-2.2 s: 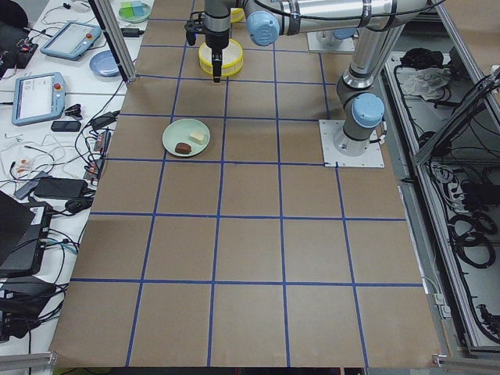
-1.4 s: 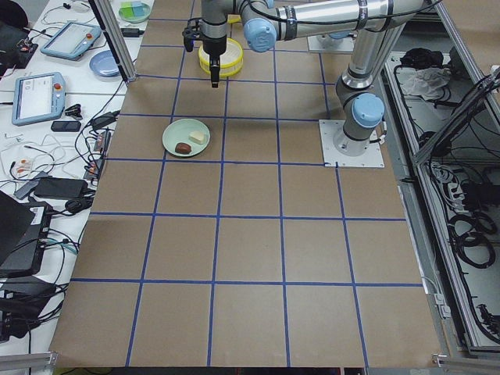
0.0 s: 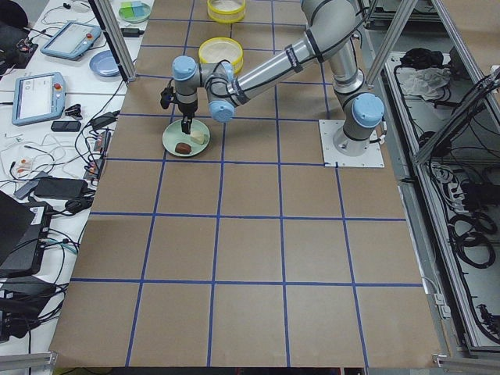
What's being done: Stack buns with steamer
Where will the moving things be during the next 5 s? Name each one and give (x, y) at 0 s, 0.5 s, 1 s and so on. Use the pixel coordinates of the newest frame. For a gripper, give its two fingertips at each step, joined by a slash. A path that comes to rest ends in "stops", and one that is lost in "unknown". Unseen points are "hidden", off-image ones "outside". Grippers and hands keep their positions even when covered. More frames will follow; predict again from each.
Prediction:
white bun: (198, 138) (198, 137) (195, 125) (189, 104) (197, 79) (207, 53) (209, 51) (210, 50) (211, 49) hidden hidden
yellow steamer tier: (227, 8) (227, 8) (227, 8) (227, 7) (226, 4) (225, 2) (223, 2) (221, 2) (218, 2) (218, 12) (219, 23)
robot's left gripper: (189, 134)/(193, 119) (195, 141)/(199, 127) (198, 140)/(199, 136) (189, 111)/(189, 109) (192, 71)/(191, 70) (208, 55)/(208, 53) (216, 56)/(215, 52) (218, 61)/(215, 45) (219, 59)/(215, 43) (210, 69)/(209, 53) (192, 97)/(196, 83)
robot's right gripper: outside outside outside outside outside outside outside outside outside outside (225, 16)/(226, 16)

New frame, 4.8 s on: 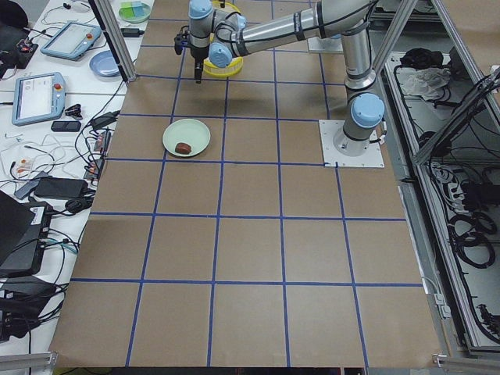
brown bun: (183, 148) (183, 148) (183, 148) (183, 148) (183, 147) (182, 143) (182, 140) (182, 127) (182, 111) (182, 99) hidden
yellow steamer tier: (219, 20) (219, 28) (220, 37) (220, 42) (220, 44) stops
robot's left gripper: (199, 83)/(201, 68) (186, 116)/(192, 102) (181, 142)/(188, 127) (182, 155)/(188, 139) (181, 153)/(186, 138) (183, 149)/(185, 142) (181, 144)/(182, 141) (179, 130)/(180, 127) (179, 110)/(180, 109) (182, 99)/(182, 97) (188, 77)/(187, 76)
robot's right gripper: (224, 9)/(225, 8) (227, 24)/(228, 23) (228, 29)/(228, 28) (227, 30)/(227, 29) (229, 32)/(229, 31) (227, 32)/(228, 31) (225, 31)/(225, 31) (225, 32)/(225, 31) (222, 31)/(225, 24) (227, 10)/(230, 0) outside

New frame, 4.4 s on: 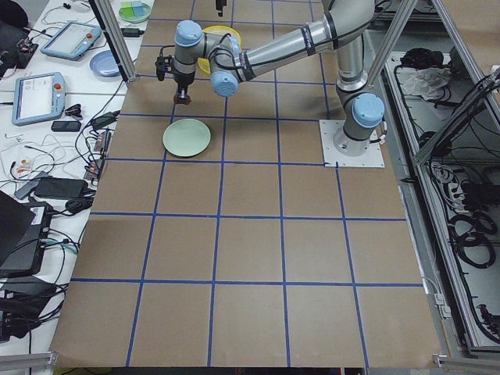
brown bun: (182, 99) hidden hidden hidden hidden hidden hidden (227, 48) stops
robot's left gripper: (181, 102)/(181, 100) (186, 85)/(185, 84) (196, 56)/(196, 54) (216, 42)/(215, 40) (224, 44)/(221, 36) (227, 45)/(221, 27) (222, 46)/(218, 27) (210, 64)/(211, 47) (214, 68)/(214, 51) (221, 68)/(221, 52) (228, 72)/(229, 57)
robot's right gripper: (222, 19)/(226, 9) outside outside outside outside outside stops

